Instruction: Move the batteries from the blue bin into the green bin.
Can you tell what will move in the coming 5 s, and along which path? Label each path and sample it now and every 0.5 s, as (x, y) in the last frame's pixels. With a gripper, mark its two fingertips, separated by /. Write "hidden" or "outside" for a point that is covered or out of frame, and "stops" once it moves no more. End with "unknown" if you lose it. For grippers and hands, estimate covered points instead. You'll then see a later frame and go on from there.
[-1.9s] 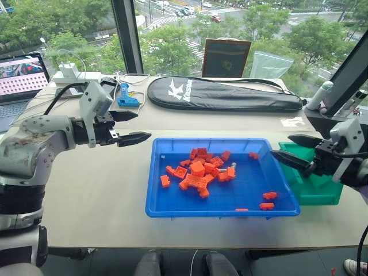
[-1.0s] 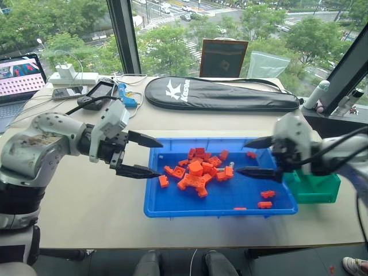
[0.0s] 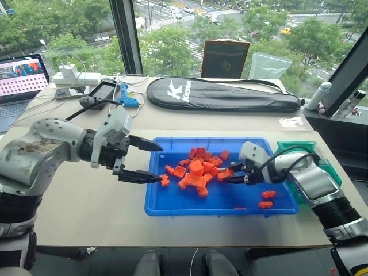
silver battery: (232, 168) (232, 168) (232, 168) (232, 168) (232, 167) (267, 135) (311, 159) hidden hidden hidden hidden
orange toy brick: (229, 173) (249, 178) (251, 195) (252, 198) stops
left gripper: (163, 150)/(163, 179) (165, 148)/(164, 177) (167, 144)/(167, 173) (167, 142)/(167, 171) (167, 142)/(168, 171) (170, 135)/(170, 166) (175, 127)/(178, 156) (174, 128)/(176, 157) (172, 129)/(174, 158) stops
right gripper: (227, 167)/(223, 179) (246, 165)/(242, 180) (245, 155)/(239, 175) (237, 157)/(231, 175) (233, 159)/(228, 174) (267, 126)/(261, 143) (311, 150)/(305, 167) (273, 157)/(268, 177) (235, 164)/(231, 187) (221, 168)/(217, 191) (222, 175)/(218, 189)

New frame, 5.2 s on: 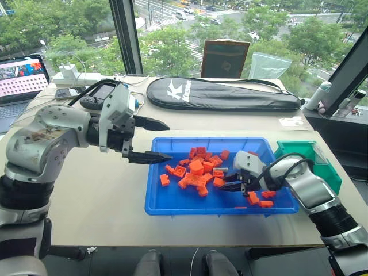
silver battery: (221, 170) (221, 170) (221, 170) (221, 170) (221, 171) (239, 161) (283, 146) (290, 159) (294, 163) stops
orange toy brick: (219, 182) (253, 189) (256, 200) stops
small orange toy brick: (218, 174) (218, 174) (218, 174) (218, 174) (219, 178) (223, 185) stops
left gripper: (170, 128)/(173, 158) (173, 131)/(175, 160) (173, 134)/(174, 163) (171, 137)/(173, 166) (170, 136)/(172, 166) (170, 135)/(171, 165) (167, 136)/(169, 165) (168, 136)/(171, 164) (165, 135)/(169, 163) (154, 134)/(159, 160) (149, 138)/(153, 165)
right gripper: (223, 179)/(219, 188) (257, 183)/(255, 194) (247, 167)/(245, 190) (229, 160)/(225, 181) (227, 170)/(225, 176) (246, 159)/(243, 165) (292, 145)/(288, 152) (304, 158)/(299, 166) (298, 154)/(292, 166) (225, 133)/(219, 155) (192, 148)/(185, 167)

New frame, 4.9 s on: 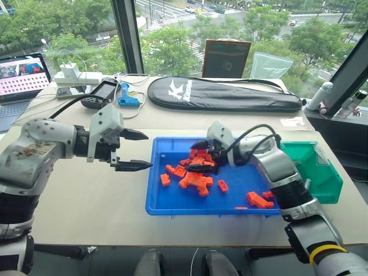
silver battery: hidden hidden hidden hidden hidden hidden hidden hidden (190, 181) (193, 182) (267, 150)
rounded orange toy block: (197, 168) (198, 164) (233, 159) hidden hidden hidden hidden hidden (244, 175) hidden (244, 175)
long orange toy brick: (195, 181) (195, 181) (195, 181) (195, 180) (195, 180) (195, 180) hidden hidden hidden hidden (255, 170)
orange toy brick: (183, 183) (183, 183) (183, 183) (183, 184) (183, 184) (183, 185) (183, 185) (183, 185) (182, 185) (175, 186) (175, 186)
left gripper: (149, 138)/(153, 165) (149, 137)/(154, 164) (158, 135)/(162, 161) (159, 134)/(164, 160) (158, 133)/(162, 160) (156, 133)/(161, 160) (156, 133)/(161, 159) (156, 132)/(160, 159) (155, 132)/(159, 158) (155, 132)/(158, 159) (170, 123)/(174, 149)
right gripper: (191, 147)/(184, 168) (194, 152)/(188, 165) (230, 150)/(224, 161) (227, 160)/(221, 172) (210, 166)/(204, 179) (193, 172)/(187, 186) (193, 169)/(188, 184) (193, 167)/(186, 184) (193, 165)/(185, 185) (193, 178)/(189, 183) (267, 147)/(263, 153)

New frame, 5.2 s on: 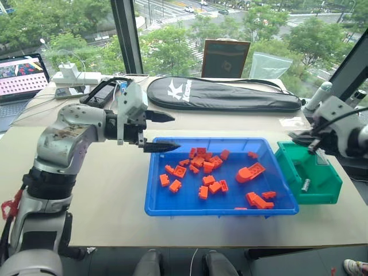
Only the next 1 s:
silver battery: (296, 137) (307, 166) (302, 172)
left gripper: (175, 119)/(181, 145) (162, 112)/(173, 136) (139, 114)/(154, 132)
right gripper: (297, 135)/(292, 140) (311, 153)/(301, 160) (313, 132)/(293, 145)

